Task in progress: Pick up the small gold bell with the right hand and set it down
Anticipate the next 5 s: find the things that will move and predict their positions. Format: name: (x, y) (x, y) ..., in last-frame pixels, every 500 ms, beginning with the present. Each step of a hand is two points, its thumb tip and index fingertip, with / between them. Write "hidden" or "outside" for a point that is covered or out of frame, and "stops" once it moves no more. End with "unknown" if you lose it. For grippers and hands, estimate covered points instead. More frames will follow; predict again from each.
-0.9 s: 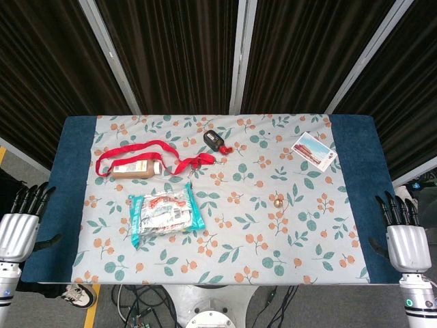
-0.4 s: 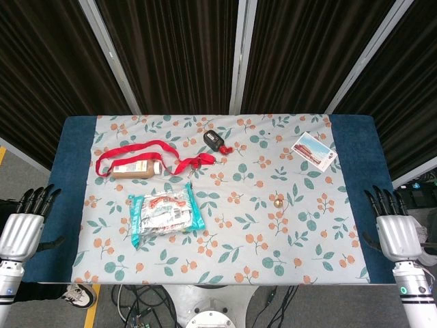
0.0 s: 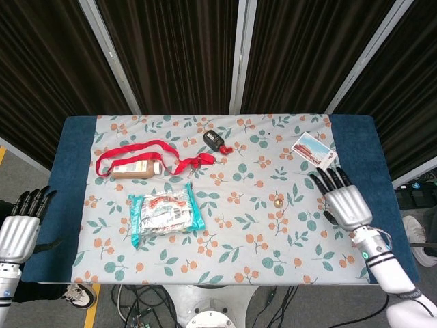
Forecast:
small gold bell: (278, 203) (278, 203) (278, 203) (278, 203) (278, 203) (279, 203) (279, 203) (279, 203) (275, 188) (266, 183) (273, 178)
right robot hand: (324, 212)/(311, 175) (294, 205)/(278, 178) (286, 205)/(275, 184) (282, 204)/(272, 186) (279, 203)/(271, 189) (278, 201)/(272, 191) (278, 201)/(273, 192) (278, 200)/(274, 191) (277, 187)/(274, 181) (271, 185)/(270, 181) (278, 178)/(277, 173)

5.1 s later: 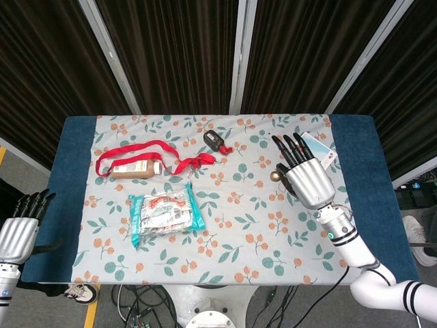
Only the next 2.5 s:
small gold bell: (275, 176) (296, 176) (296, 190) (288, 205) (286, 207) (284, 207)
right robot hand: (281, 176)/(279, 171) (298, 177)/(297, 171) (298, 190)/(297, 184) (290, 204)/(287, 197) (290, 206)/(286, 198) (303, 209)/(293, 174)

